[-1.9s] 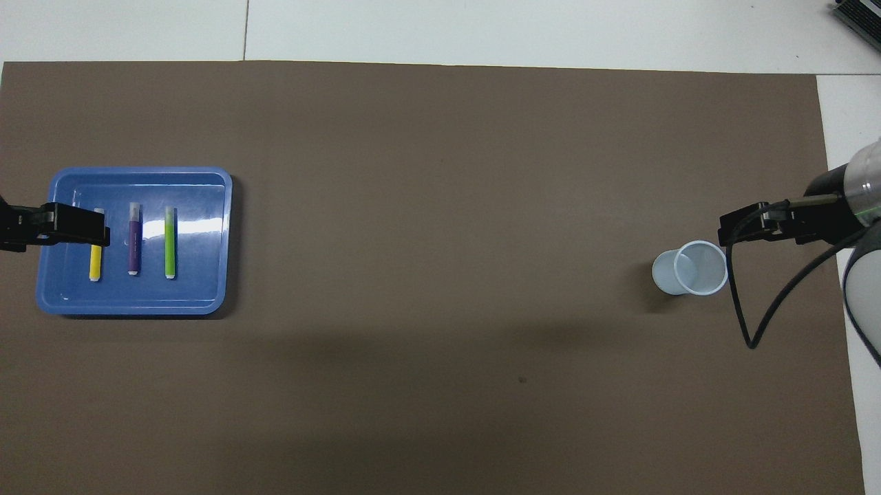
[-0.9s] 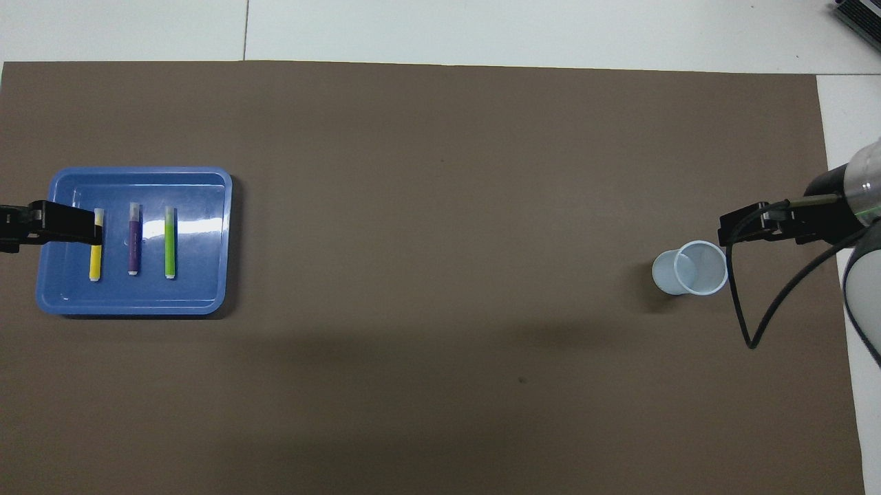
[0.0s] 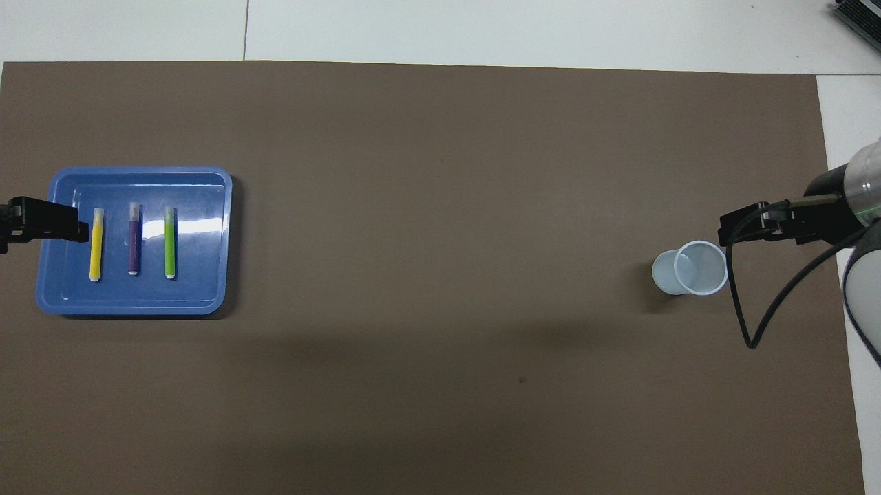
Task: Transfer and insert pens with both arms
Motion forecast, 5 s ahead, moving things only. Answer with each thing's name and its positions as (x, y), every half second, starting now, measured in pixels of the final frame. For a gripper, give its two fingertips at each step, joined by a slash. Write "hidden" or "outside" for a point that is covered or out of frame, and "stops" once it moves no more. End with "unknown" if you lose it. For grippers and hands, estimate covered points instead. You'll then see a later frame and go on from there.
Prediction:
robot's left gripper: (79, 232)/(1, 244) (82, 225)/(7, 236) (116, 230)/(48, 240) (136, 244)/(74, 251) (155, 229)/(99, 234) (168, 219)/(117, 224) (180, 220)/(132, 226) (189, 226)/(146, 231) (181, 229)/(160, 231) (176, 237)/(175, 237) (189, 230)/(155, 234)

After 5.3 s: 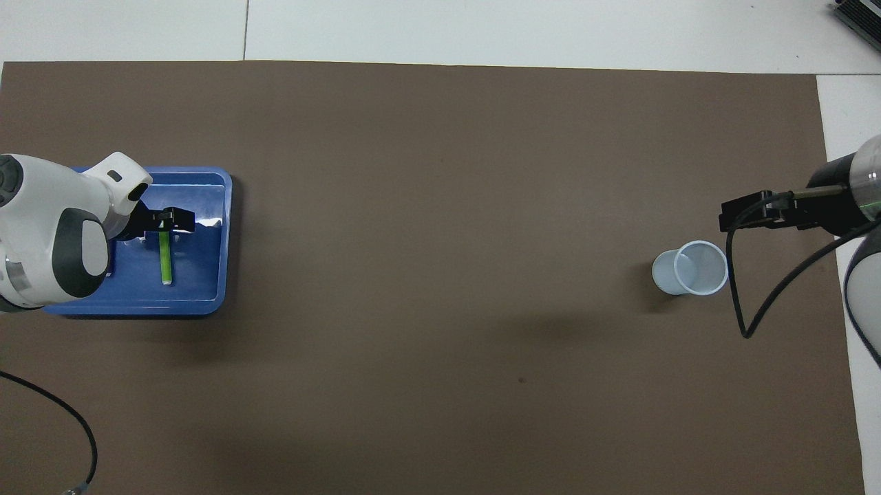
green pen: (164, 247) (164, 247) (164, 247) (164, 247) (159, 241) (148, 226) (147, 211) (164, 193) (202, 182) (257, 202) (313, 223)
robot's left gripper: (190, 225)/(143, 230) (187, 225)/(143, 230) (180, 229)/(150, 233) (170, 232)/(161, 233) (166, 230)/(158, 231) (144, 207)/(135, 209) (141, 188)/(133, 193) (146, 173)/(141, 182) (184, 170)/(182, 182) (240, 182)/(240, 195) (293, 216)/(293, 228)
robot's right gripper: (799, 217)/(726, 219) (792, 207)/(720, 212) (789, 214)/(717, 218) (785, 212)/(713, 217) (780, 208)/(709, 212) (772, 224)/(704, 237) (776, 258)/(709, 271) (749, 270)/(686, 280) (688, 281)/(629, 272) (637, 280)/(583, 254) (599, 267)/(554, 228)

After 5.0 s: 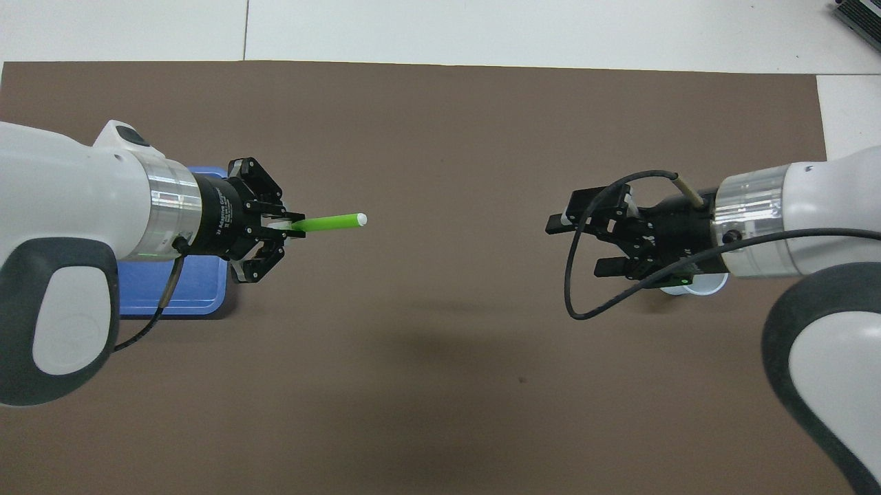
green pen: (317, 224) (336, 239) (342, 250) (343, 252) (347, 254) (348, 255) stops
robot's left gripper: (296, 218)/(296, 230) (320, 235)/(321, 247) (321, 245)/(322, 258) (323, 247)/(324, 259) (329, 250)/(330, 262) stops
robot's right gripper: (594, 267)/(549, 227) (513, 264)/(475, 212) (442, 276)/(407, 218) (413, 299)/(373, 245) (400, 282)/(364, 232) (388, 280)/(356, 237) (375, 276)/(353, 249) (378, 273)/(357, 246) (373, 266)/(360, 249) stops

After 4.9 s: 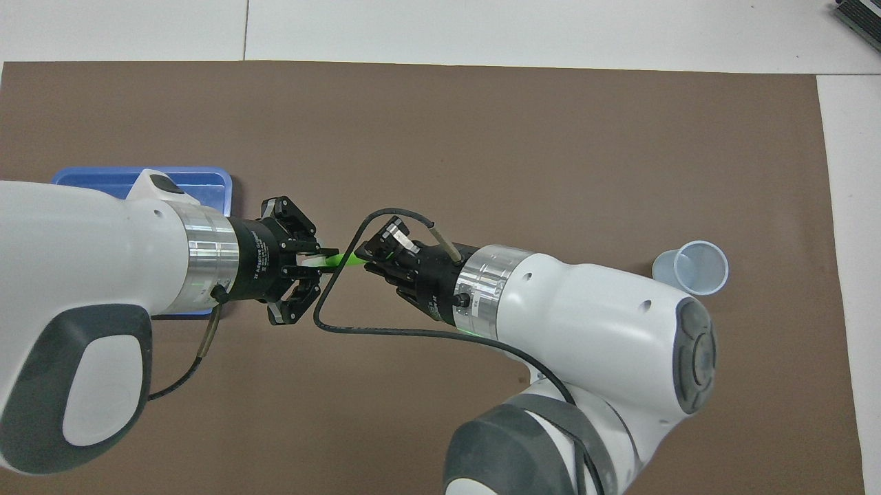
green pen: (350, 260) (359, 262) (378, 268) (551, 288) (660, 275) (705, 264) (700, 263) (687, 265) (690, 264) hidden hidden
robot's left gripper: (331, 253)/(332, 266) (333, 246)/(335, 279) (330, 242)/(331, 296) (295, 276)/(272, 313) (181, 275)/(146, 294) (146, 266)/(110, 275) (131, 248)/(97, 253) (125, 241)/(92, 243) (124, 232)/(92, 233) stops
robot's right gripper: (370, 261)/(362, 250) (371, 262)/(363, 251) (431, 269)/(421, 262) (564, 281)/(553, 283) (678, 263)/(668, 270) (714, 251)/(706, 259) (719, 250)/(711, 259) (733, 236)/(701, 269) (712, 250)/(673, 281) (652, 283)/(601, 290) (604, 304)/(549, 286)

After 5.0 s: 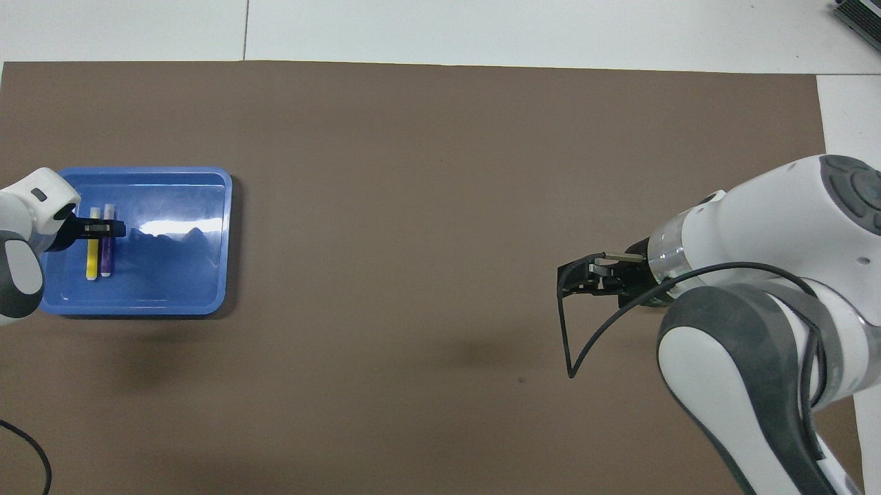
purple pen: (107, 241) (107, 241) (107, 241) (109, 241) (113, 240) (113, 232) (123, 209) (149, 179) (190, 166) (247, 184) (282, 214)
robot's left gripper: (120, 229)/(89, 230) (131, 230)/(101, 231) (131, 230)/(101, 231) (125, 226)/(99, 227) (117, 225)/(108, 225) (112, 220)/(103, 221) (128, 192)/(121, 197) (148, 164)/(146, 174) (164, 153)/(166, 165) (238, 180)/(240, 192) (285, 224)/(286, 236)
robot's right gripper: (608, 303)/(552, 287) (582, 303)/(532, 271) (547, 301)/(504, 257) (541, 297)/(502, 251) (541, 297)/(502, 251) (541, 297)/(502, 251) (541, 297)/(502, 251) (541, 297)/(502, 251) (541, 297)/(502, 251) (524, 290)/(490, 238) (469, 267)/(442, 204)

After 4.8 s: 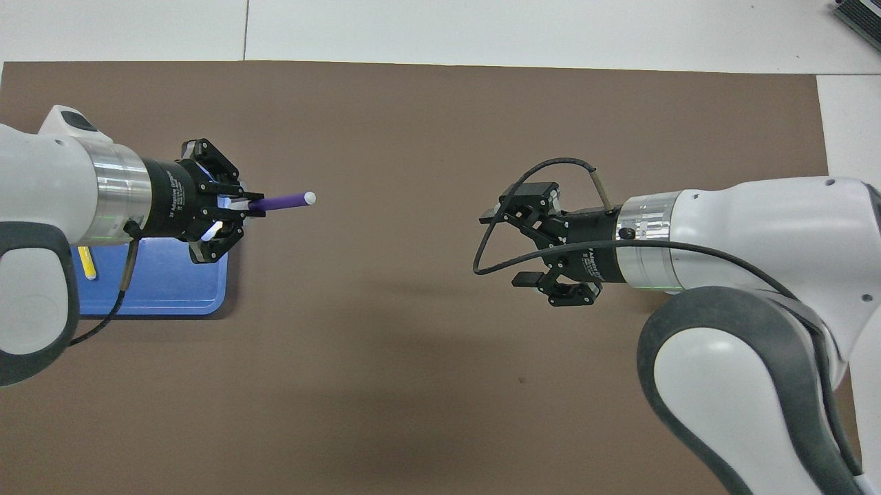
purple pen: (271, 203) (300, 230) (322, 248) (330, 252) (333, 255) (333, 257) (330, 257) (336, 260) (374, 268) (423, 274) (562, 282)
robot's left gripper: (271, 211)/(272, 223) (295, 236)/(296, 248) (308, 244)/(309, 256) (316, 250)/(316, 262) (317, 252)/(318, 264) (316, 253)/(317, 265) (314, 252)/(315, 265) (314, 243)/(316, 275) (309, 229)/(308, 292) (227, 236)/(197, 289) (134, 260)/(93, 298)
robot's right gripper: (497, 273)/(468, 212) (449, 264)/(423, 201) (384, 272)/(358, 213) (373, 273)/(349, 219) (360, 269)/(340, 227) (355, 264)/(340, 234) (349, 257)/(344, 246) (350, 256)/(344, 244) (390, 262)/(381, 254) (480, 268)/(469, 265) (584, 271)/(573, 272)

